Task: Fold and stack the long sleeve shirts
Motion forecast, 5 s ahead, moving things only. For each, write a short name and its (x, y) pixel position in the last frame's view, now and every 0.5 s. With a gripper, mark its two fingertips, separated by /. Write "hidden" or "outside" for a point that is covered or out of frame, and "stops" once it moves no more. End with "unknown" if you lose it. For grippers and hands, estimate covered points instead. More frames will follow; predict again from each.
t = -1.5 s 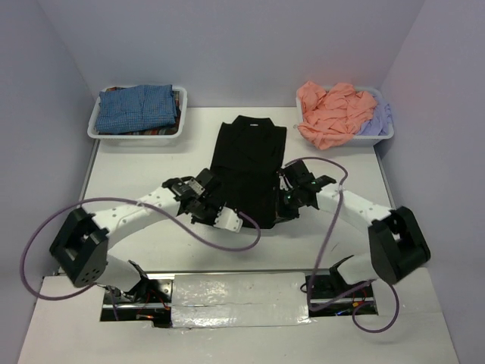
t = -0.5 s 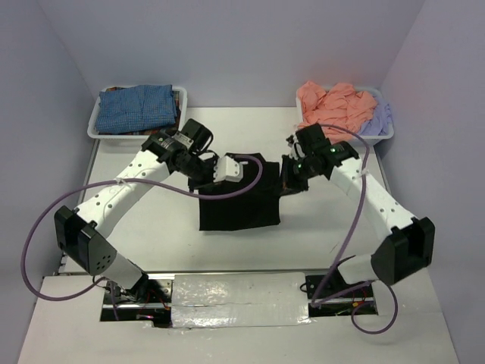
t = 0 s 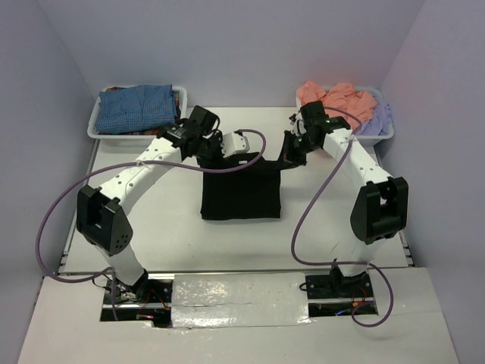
robot's left gripper: (215, 162)/(215, 162) (216, 158)/(216, 158) (212, 158)/(212, 158) (205, 145)/(212, 153) (201, 154)/(211, 162) (202, 165)/(212, 170) (212, 168)/(212, 168) (215, 158)/(215, 158) (213, 158)/(214, 158) (203, 147)/(217, 156) (212, 180)/(219, 186)
robot's right gripper: (275, 169)/(275, 169) (273, 163)/(273, 163) (271, 157)/(275, 159) (278, 146)/(285, 149) (263, 154)/(276, 158) (258, 159)/(270, 162) (261, 158)/(261, 158) (268, 152)/(268, 152) (271, 153)/(273, 153) (276, 152)/(285, 154) (265, 207)/(265, 207)

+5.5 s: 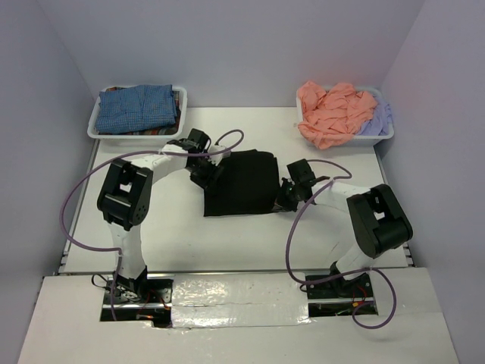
black long sleeve shirt: (242, 184) (242, 184) (243, 183) (244, 182) (238, 184) (218, 173) (210, 160) (207, 151) (201, 135) (193, 119) (184, 111)
robot's left gripper: (206, 188)/(215, 193) (196, 177)/(213, 183) (206, 191)/(223, 192) (221, 189)/(229, 187) (219, 190)/(219, 190) (200, 165)/(200, 165) (191, 143)/(191, 143) (191, 139)/(191, 139) (187, 120)/(187, 120) (180, 100)/(180, 100) (172, 92)/(172, 92)
robot's right gripper: (272, 209)/(272, 209) (270, 179)/(282, 183) (271, 190)/(284, 195) (266, 188)/(276, 193) (267, 191)/(277, 196) (274, 193)/(285, 197) (275, 193)/(286, 198) (276, 195)/(287, 199) (277, 195)/(288, 199) (279, 199)/(291, 202) (280, 198)/(292, 201)

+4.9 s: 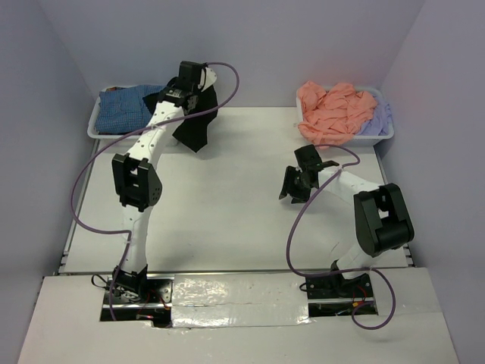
black long sleeve shirt: (186, 111) (170, 106) (148, 102) (138, 107) (134, 109) stops
robot's left gripper: (173, 93)/(173, 93) (160, 87)/(160, 87) (125, 87)/(125, 87) (112, 113)/(112, 113) (103, 115)/(124, 111) (113, 88)/(136, 95) (149, 125)/(157, 130) (135, 108)/(155, 118) (88, 110)/(102, 111) (84, 119)/(98, 120) (82, 122)/(96, 123)
robot's right gripper: (280, 198)/(292, 201) (281, 198)/(292, 202) (282, 200)/(293, 203) (285, 202)/(297, 206) (287, 201)/(299, 204) (285, 203)/(297, 207) (285, 207)/(297, 210) (286, 206)/(297, 209) (284, 202)/(296, 206) (272, 188)/(284, 190) (274, 188)/(286, 191)

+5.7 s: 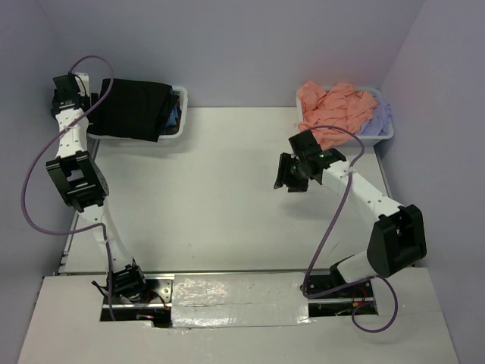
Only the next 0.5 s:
robot's left gripper: (66, 117)/(90, 118) (65, 127)/(94, 130)
robot's right gripper: (275, 187)/(288, 190) (281, 193)/(298, 197)

